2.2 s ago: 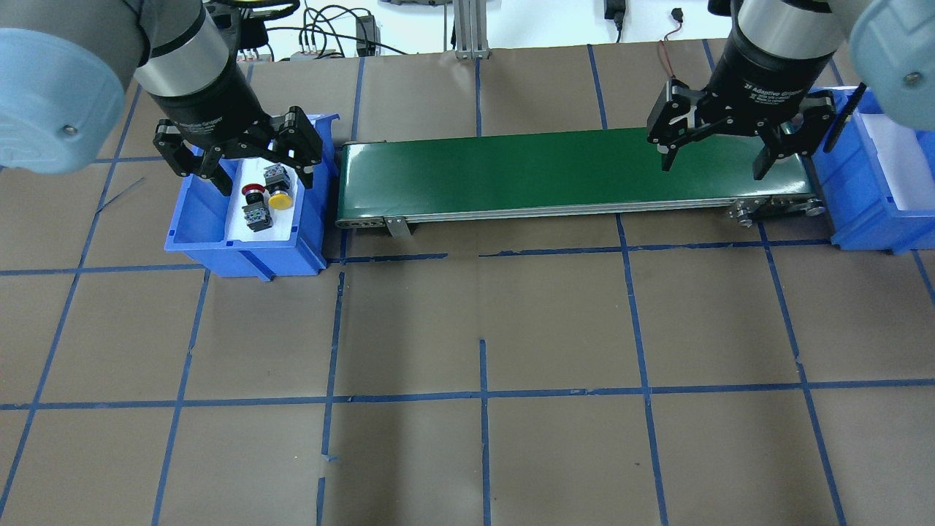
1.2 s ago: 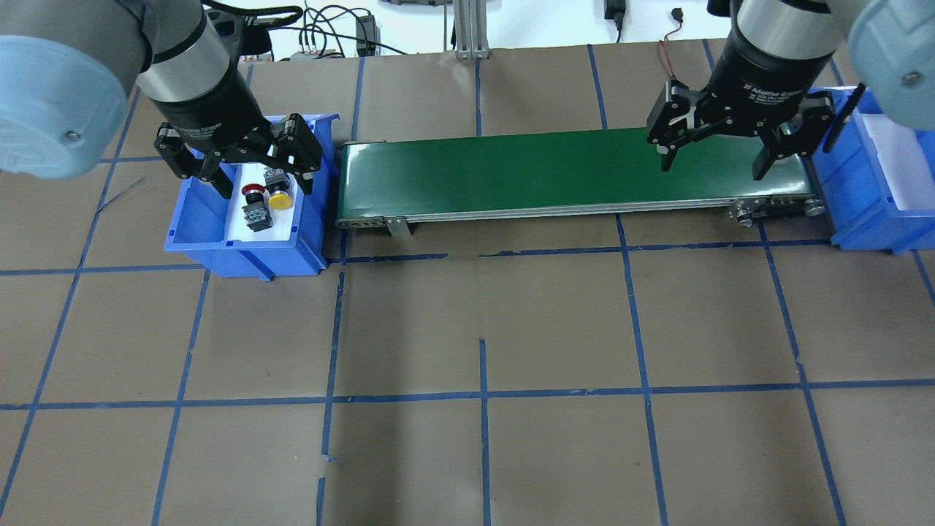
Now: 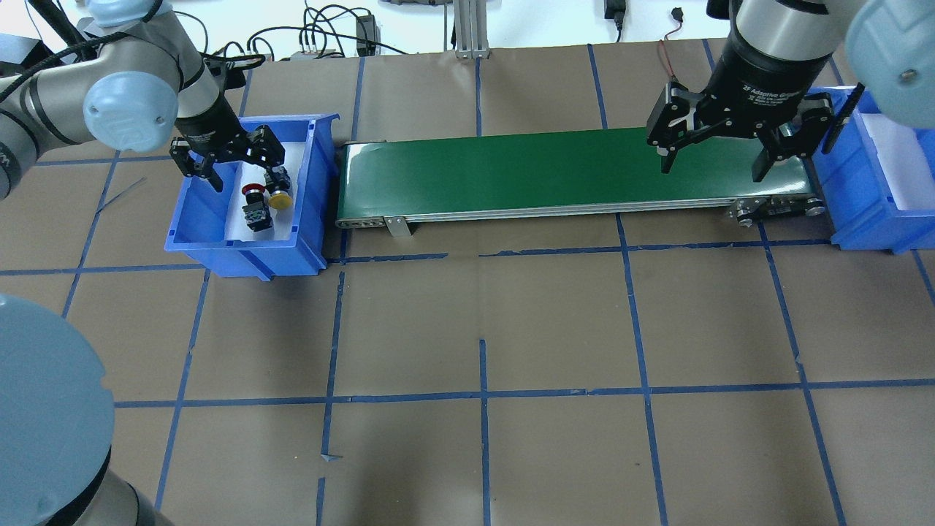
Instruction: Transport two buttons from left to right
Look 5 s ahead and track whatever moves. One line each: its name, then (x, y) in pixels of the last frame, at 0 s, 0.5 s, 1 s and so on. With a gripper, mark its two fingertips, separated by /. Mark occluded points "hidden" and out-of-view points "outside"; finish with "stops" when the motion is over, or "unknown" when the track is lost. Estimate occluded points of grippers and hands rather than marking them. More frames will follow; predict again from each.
robot's left gripper: (223, 188)/(275, 180) (237, 187)/(285, 181) (240, 190)/(288, 184) (249, 190)/(288, 185) (258, 192)/(287, 188) (268, 189)/(297, 185) (271, 185)/(300, 181) (272, 188)/(303, 184) (266, 188)/(305, 184) (253, 181)/(300, 176) (242, 188)/(287, 184)

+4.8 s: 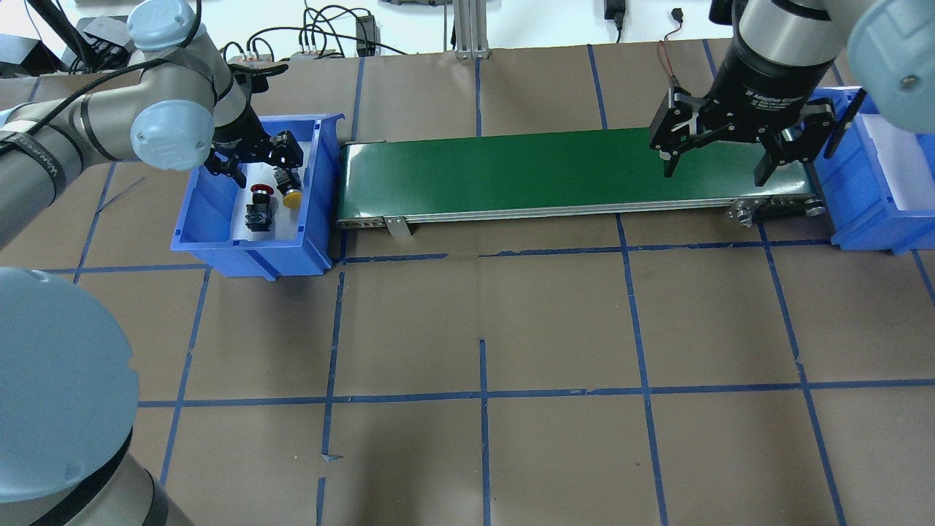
red push button: (259, 207) (259, 207) (259, 207) (259, 207) (254, 209) (250, 208) (244, 184) (302, 145) (381, 162) (389, 171) (397, 172)
robot's left gripper: (246, 184)/(293, 179) (235, 195)/(279, 194) (238, 202)/(277, 206) (235, 204)/(275, 209) (237, 211)/(275, 216) (242, 212)/(266, 214) (236, 188)/(260, 189) (292, 156)/(317, 153) (375, 167)/(398, 167) (371, 175)/(404, 177) (316, 143)/(373, 142)

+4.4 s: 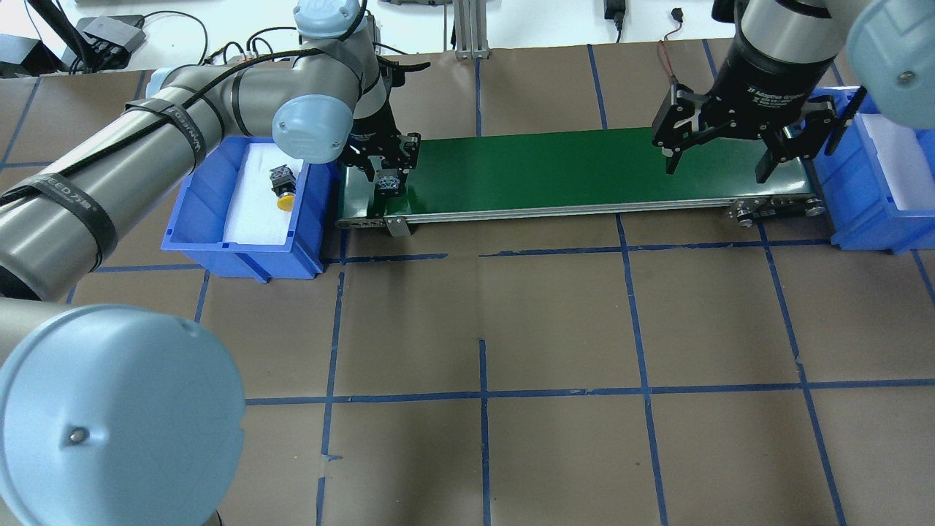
red push button: (387, 171) (395, 172) (404, 172) (411, 172) (418, 171) (425, 171) (432, 171) (440, 170) (447, 169) (454, 169) (461, 168)
yellow push button: (283, 188) (283, 188) (283, 188) (283, 188) (277, 188) (276, 188) (273, 184) (268, 179) (276, 175) (317, 173) (359, 171)
robot's left gripper: (375, 176)/(402, 177) (331, 149)/(387, 149) (240, 126)/(296, 114) (237, 159)/(286, 145) (235, 188)/(280, 173) (240, 189)/(285, 175) (251, 191)/(293, 178) (268, 190)/(287, 185) (239, 171)/(261, 165) (284, 151)/(307, 149) (366, 156)/(387, 158)

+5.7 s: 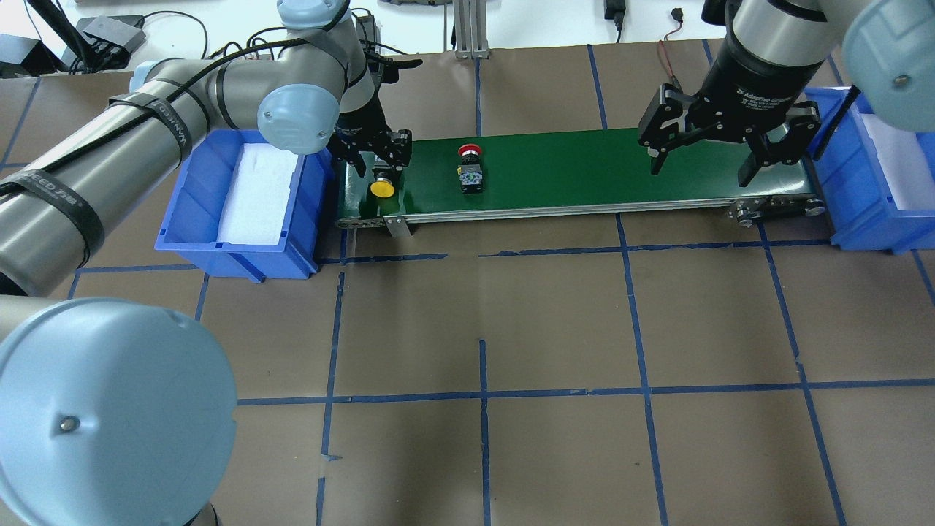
red push button: (470, 168) (478, 168) (486, 168) (493, 167) (501, 167) (508, 166) (516, 165) (524, 165) (532, 165) (540, 165) (548, 164)
yellow push button: (383, 174) (392, 173) (400, 172) (407, 172) (414, 172) (422, 172) (430, 171) (437, 170) (445, 170) (453, 169) (460, 169)
robot's left gripper: (364, 171)/(397, 174) (323, 147)/(377, 152) (258, 137)/(320, 143) (246, 162)/(317, 168) (238, 179)/(311, 186) (226, 208)/(300, 216) (223, 209)/(298, 217) (222, 217)/(297, 224) stops

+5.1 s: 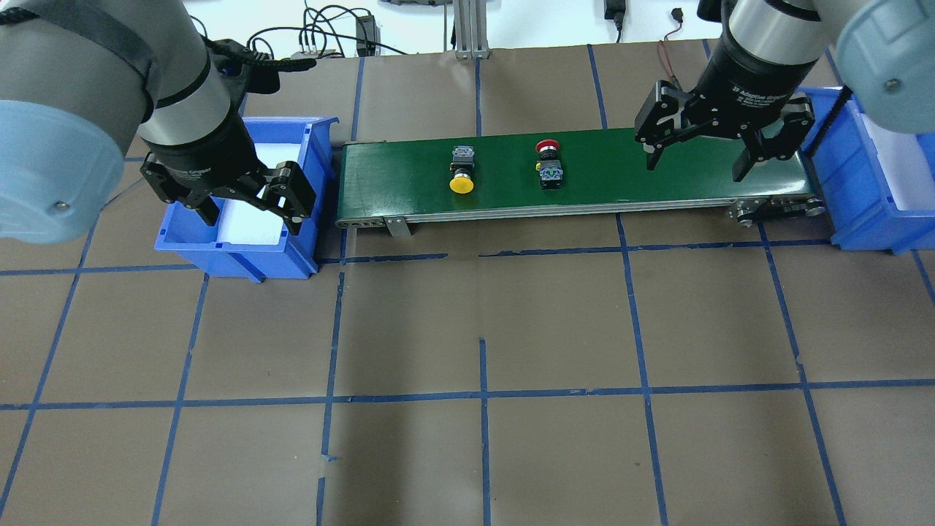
red push button: (549, 164) (557, 163) (565, 162) (572, 162) (581, 162) (588, 162) (595, 162) (604, 161) (612, 161) (621, 161) (630, 157)
yellow push button: (462, 169) (469, 169) (477, 168) (485, 168) (493, 168) (501, 167) (509, 167) (517, 167) (524, 166) (532, 165) (540, 165)
robot's right gripper: (653, 165)/(732, 176) (654, 157)/(727, 165) (641, 153)/(706, 158) (631, 160)/(688, 165) (622, 168)/(677, 174) (611, 172)/(663, 180) (609, 173)/(661, 181) (607, 175)/(659, 183) (600, 178)/(651, 186) (603, 181)/(641, 186) (611, 176)/(640, 179)

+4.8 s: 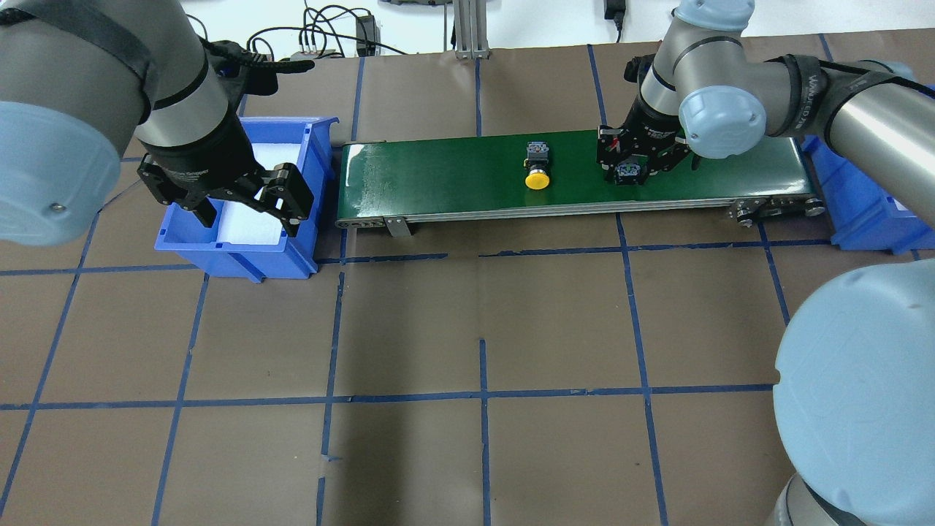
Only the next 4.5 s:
red push button: (627, 161) (636, 150) (677, 117) (784, 100) (885, 93) (934, 92) hidden (907, 139) (897, 142) (889, 153)
yellow push button: (538, 165) (546, 165) (552, 164) (560, 164) (567, 164) (575, 163) (582, 162) (589, 162) (597, 162) (605, 161)
robot's left gripper: (217, 222)/(293, 230) (217, 222)/(293, 230) (217, 221)/(293, 230) (217, 221)/(293, 230) (217, 221)/(293, 230) (217, 221)/(293, 230) (218, 222)/(294, 230) (228, 197)/(302, 203) (245, 180)/(318, 182) (248, 184)/(321, 186)
robot's right gripper: (608, 176)/(640, 181) (623, 169)/(645, 171) (659, 135)/(684, 136) (780, 118)/(807, 117) (877, 113)/(907, 109) outside outside (914, 158)/outside (890, 165)/(913, 162) (898, 144)/(931, 138)

